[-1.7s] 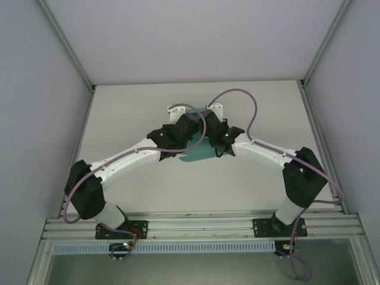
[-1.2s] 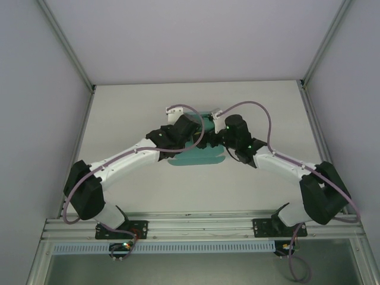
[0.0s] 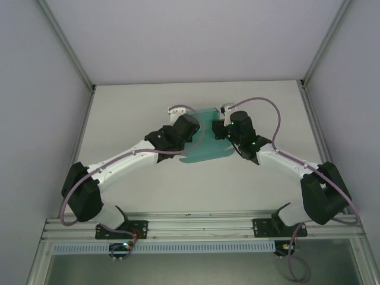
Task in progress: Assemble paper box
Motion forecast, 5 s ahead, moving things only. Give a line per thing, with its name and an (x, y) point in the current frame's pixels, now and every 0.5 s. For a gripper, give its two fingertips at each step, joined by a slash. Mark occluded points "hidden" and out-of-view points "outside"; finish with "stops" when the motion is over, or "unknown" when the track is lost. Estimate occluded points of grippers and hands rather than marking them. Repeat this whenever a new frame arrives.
teal paper box: (205, 135) (207, 136) (210, 136) (215, 135) (208, 134) (189, 145) (186, 160) (191, 159) stops
robot's left gripper: (180, 122)/(180, 122) (185, 121)/(186, 121) (186, 122)/(187, 122) (192, 121)/(193, 121) (185, 116)/(186, 116) (181, 125)/(182, 125) (192, 141)/(192, 142) (194, 140)/(193, 150) (196, 132)/(197, 150) (138, 103)/(162, 107) (121, 147)/(144, 141)
robot's right gripper: (215, 120)/(217, 120) (221, 119)/(222, 119) (223, 117)/(224, 117) (231, 121)/(233, 122) (214, 121)/(233, 116) (238, 130)/(261, 129) (246, 154)/(268, 155) (249, 156)/(271, 156) (247, 156)/(268, 156) (209, 145)/(222, 134) (191, 148)/(194, 140)

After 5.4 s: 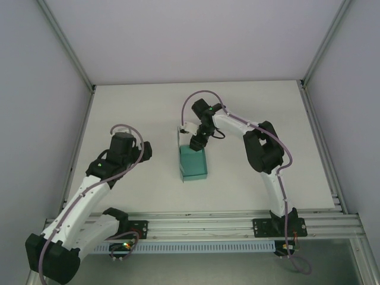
teal paper box: (192, 159) (185, 155) (177, 150) (176, 146) (189, 148) (196, 149) (196, 149) (196, 149) (196, 146) (197, 144) (198, 141)
robot's left gripper: (122, 149)/(144, 143) (122, 149)/(144, 144) (122, 150)/(145, 145) (122, 152)/(144, 146) (123, 152)/(145, 147) (129, 151)/(151, 146) (139, 145)/(161, 145) (167, 135)/(178, 140) (175, 135)/(175, 135) (177, 125)/(178, 125) (180, 127)/(180, 127)
robot's right gripper: (192, 148)/(194, 144) (193, 149)/(193, 149) (193, 144)/(193, 144) (195, 142)/(196, 142) (209, 150)/(209, 149) (211, 152)/(221, 148) (206, 142)/(225, 133) (206, 131)/(215, 119) (213, 131)/(213, 131) (213, 126)/(213, 126) (210, 125)/(210, 125)

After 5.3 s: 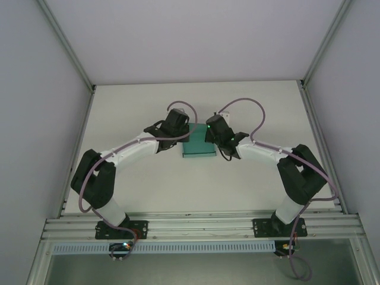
teal paper box: (198, 140) (201, 145) (202, 151) (200, 155) (198, 159) (199, 162) (201, 164) (202, 164) (200, 162) (198, 160) (197, 157)
robot's left gripper: (183, 129)/(184, 129) (188, 133)/(188, 133) (188, 145)/(190, 145) (180, 151)/(198, 153) (161, 140)/(182, 136) (170, 158)/(185, 152) (183, 156)/(189, 154) (185, 154)/(190, 153) (185, 149)/(187, 148) (181, 149)/(183, 148) (176, 149)/(183, 146)
robot's right gripper: (213, 130)/(213, 130) (217, 136)/(217, 136) (219, 143)/(219, 143) (215, 147)/(215, 147) (216, 150)/(216, 150) (213, 158)/(214, 157) (212, 168)/(223, 165) (218, 178)/(237, 172) (215, 157)/(232, 158) (202, 159)/(215, 162) (203, 154)/(207, 156)

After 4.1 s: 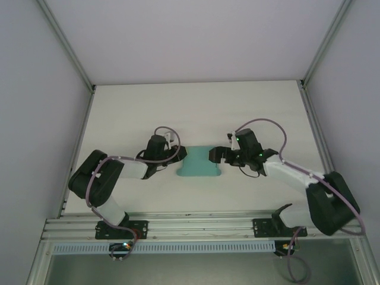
teal paper box: (199, 162) (198, 159) (197, 157) (213, 147) (214, 153) (214, 154) (205, 156) (198, 163) stops
robot's left gripper: (184, 149)/(186, 148) (181, 149)/(183, 148) (174, 148)/(186, 145) (189, 137)/(203, 154) (199, 146)/(204, 166) (201, 149)/(203, 158) (189, 154)/(191, 163) (186, 161)/(187, 169) stops
robot's right gripper: (210, 155)/(227, 157) (202, 158)/(212, 161) (203, 152)/(208, 155) (221, 143)/(226, 149) (222, 148)/(226, 156) (221, 147)/(228, 159) (244, 133)/(264, 138) (219, 147)/(232, 136) (213, 151)/(218, 142) (214, 151)/(214, 150) (212, 148)/(212, 148)

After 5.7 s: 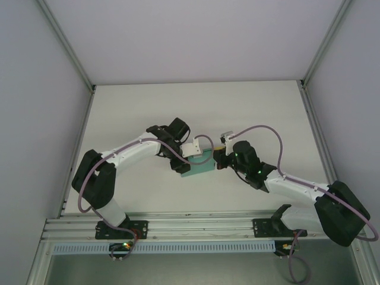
robot's left gripper: (186, 158)/(189, 167) (188, 149)/(194, 168) (168, 144)/(183, 156) (166, 155)/(175, 160) (170, 155)/(171, 155) (172, 154)/(172, 154) (173, 154)/(174, 154) (174, 154)/(174, 154) (175, 155)/(175, 155) (177, 162)/(178, 162) (177, 166)/(177, 166)
robot's right gripper: (213, 150)/(213, 150) (214, 152)/(214, 152) (212, 154)/(212, 154) (210, 154)/(210, 154) (209, 154)/(209, 154) (210, 153)/(210, 153) (210, 154)/(210, 154) (211, 155)/(211, 155) (211, 156)/(211, 156) (213, 159)/(213, 159) (211, 166)/(217, 163)

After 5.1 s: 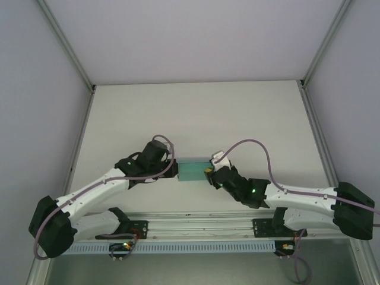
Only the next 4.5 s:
robot's left gripper: (177, 166)/(177, 166) (178, 166)/(178, 166) (168, 165)/(182, 166) (172, 161)/(181, 159) (180, 161)/(181, 161) (171, 150)/(188, 149) (167, 156)/(183, 155) (177, 160)/(184, 160) (174, 160)/(188, 159) (177, 164)/(179, 163)
robot's right gripper: (209, 168)/(219, 162) (210, 152)/(227, 146) (208, 158)/(221, 156) (210, 157)/(218, 156) (214, 156)/(216, 156) (209, 154)/(226, 151) (212, 153)/(228, 146) (214, 159)/(219, 157) (213, 160)/(215, 159) (213, 160)/(215, 159)

